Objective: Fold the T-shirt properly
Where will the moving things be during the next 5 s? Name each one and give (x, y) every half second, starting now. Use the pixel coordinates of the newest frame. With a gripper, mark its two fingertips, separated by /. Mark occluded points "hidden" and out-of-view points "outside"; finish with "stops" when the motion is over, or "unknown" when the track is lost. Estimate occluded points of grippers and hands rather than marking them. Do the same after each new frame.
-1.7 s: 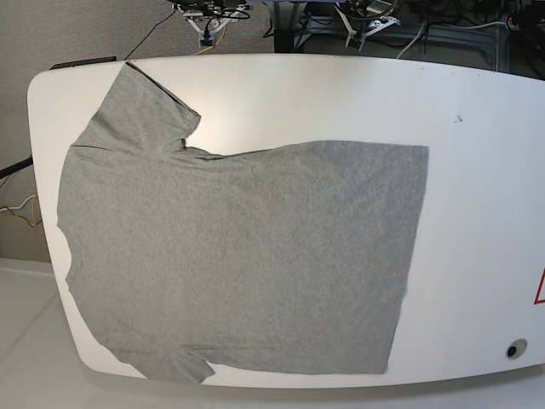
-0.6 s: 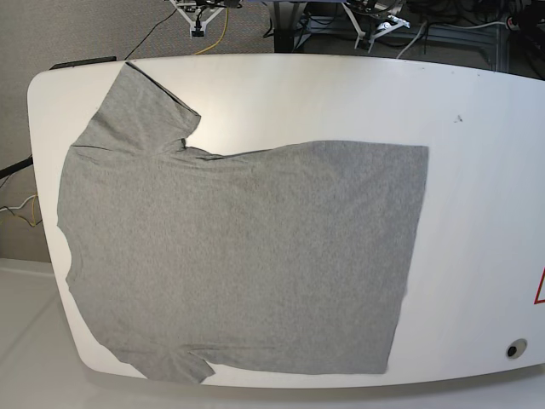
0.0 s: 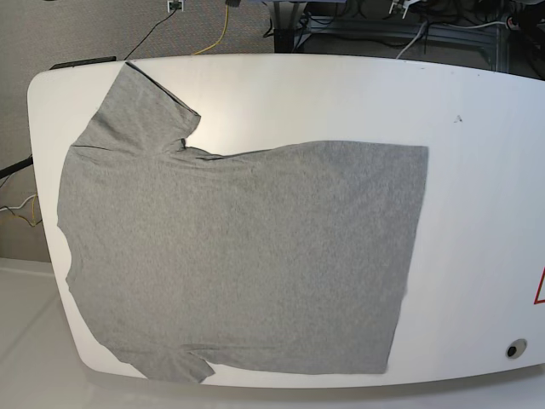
robot's left gripper: (407, 2)/outside (412, 14)/(399, 9) (423, 21)/(410, 14) (423, 41)/(410, 34) (426, 71)/(410, 64) (434, 90)/(417, 79) (431, 110)/(413, 98) (435, 145)/(414, 134) (440, 156)/(422, 144) (390, 164)/(375, 150) (403, 165)/(389, 152)
robot's right gripper: outside outside outside (143, 8)/(131, 10) (127, 24)/(114, 26) (109, 52)/(95, 56) (106, 79)/(91, 83) (116, 94)/(101, 98) (110, 102)/(95, 107) (113, 120)/(98, 125) (112, 123)/(97, 129)

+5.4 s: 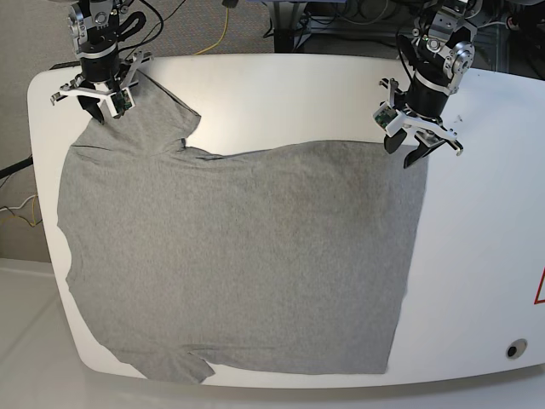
robot's left gripper: (404, 168)/(390, 154) (417, 181)/(404, 167) (408, 179)/(393, 165) (402, 176)/(385, 163) (409, 173)/(394, 161) (411, 171)/(397, 159) (408, 173)/(394, 161) (412, 185)/(396, 171) (408, 181)/(392, 168) (400, 175)/(385, 161) (399, 174)/(383, 161)

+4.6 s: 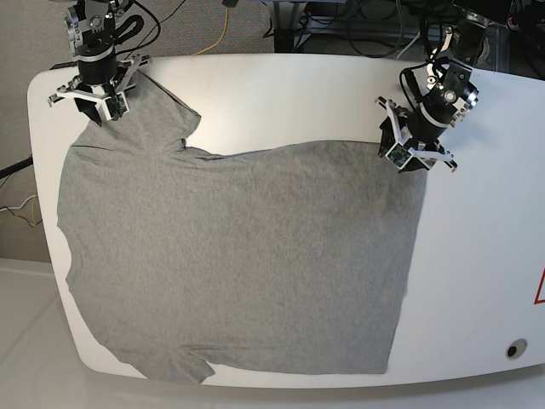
robot's left gripper: (399, 174)/(384, 160) (399, 177)/(383, 164) (400, 175)/(384, 162) (450, 196)/(428, 191) (454, 187)/(433, 185) (406, 178)/(385, 171) (416, 174)/(395, 168) (415, 155)/(396, 149) (430, 150)/(412, 147) (443, 148)/(425, 144) (434, 141)/(416, 137)
robot's right gripper: (115, 118)/(100, 124) (116, 120)/(101, 126) (116, 120)/(101, 126) (129, 115)/(114, 122) (122, 117)/(107, 124) (122, 118)/(107, 125) (122, 120)/(108, 126) (123, 117)/(108, 124) (116, 119)/(102, 125) (124, 111)/(99, 122) (127, 103)/(111, 112)

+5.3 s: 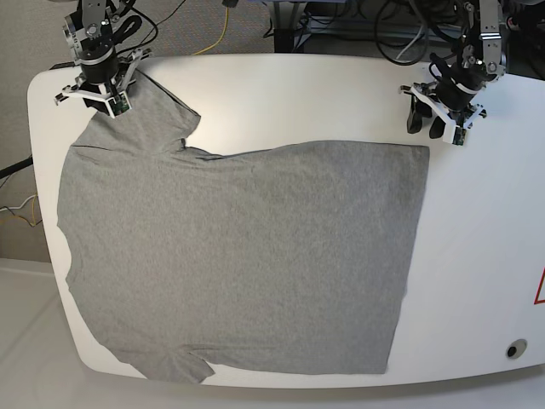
robot's left gripper: (432, 138)/(413, 134) (429, 141)/(411, 137) (428, 148)/(409, 143) (434, 147)/(416, 142) (444, 146)/(426, 143) (439, 147)/(420, 144) (445, 149)/(426, 146) (438, 150)/(422, 147) (437, 146)/(419, 144) (444, 145)/(427, 143) (437, 153)/(421, 152)
robot's right gripper: (117, 109)/(106, 114) (112, 121)/(92, 127) (122, 116)/(103, 122) (125, 109)/(106, 115) (126, 111)/(106, 117) (125, 112)/(106, 118) (119, 114)/(99, 120) (124, 115)/(105, 120) (130, 115)/(110, 120) stops

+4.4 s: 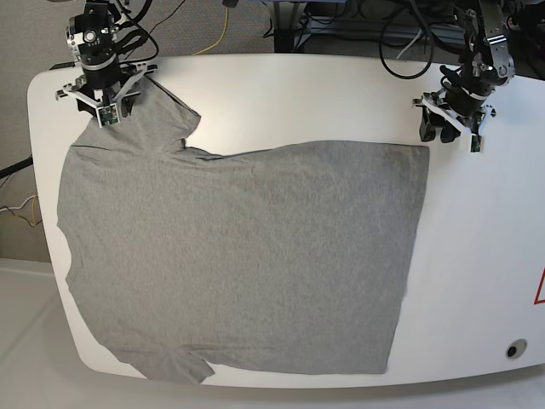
robot's left gripper: (444, 145)/(427, 143) (438, 150)/(422, 149) (439, 157)/(415, 155) (435, 150)/(415, 148) (434, 150)/(413, 148) (429, 150)/(409, 150) (429, 149)/(408, 149) (426, 149)/(406, 148) (426, 150)/(406, 150) (427, 151)/(406, 151) (436, 152)/(423, 153)
robot's right gripper: (127, 116)/(107, 120) (129, 117)/(109, 121) (129, 116)/(110, 120) (130, 114)/(111, 118) (140, 111)/(121, 115) (138, 111)/(119, 115) (133, 112)/(114, 116) (136, 110)/(117, 114) (135, 112)/(116, 116) (135, 114)/(116, 118) (136, 119)/(117, 123)

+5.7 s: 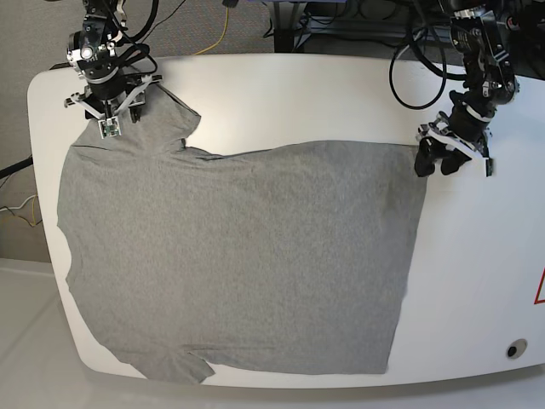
robot's left gripper: (446, 174)/(425, 175) (436, 176)/(419, 177) (406, 159)/(406, 159) (434, 163)/(416, 165) (430, 163)/(412, 164) (421, 167)/(413, 167) (430, 160)/(414, 162) stops

